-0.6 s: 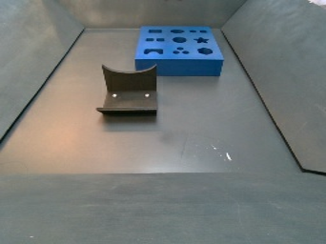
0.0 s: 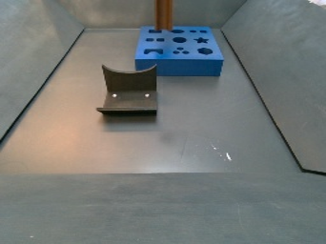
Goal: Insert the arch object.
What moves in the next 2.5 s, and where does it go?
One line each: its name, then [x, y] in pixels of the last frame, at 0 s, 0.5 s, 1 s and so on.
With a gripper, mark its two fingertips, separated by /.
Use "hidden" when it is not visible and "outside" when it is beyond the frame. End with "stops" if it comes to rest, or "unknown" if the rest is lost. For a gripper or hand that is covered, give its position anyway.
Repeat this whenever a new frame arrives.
brown arch peg: [164, 6] [161, 19] [156, 25] [151, 25] [152, 26] [154, 30]
robot gripper: outside [148, 2]/[172, 3] [143, 4]/[167, 5] [138, 5]/[162, 6] [140, 13]/[164, 12] [142, 23]/[166, 22]

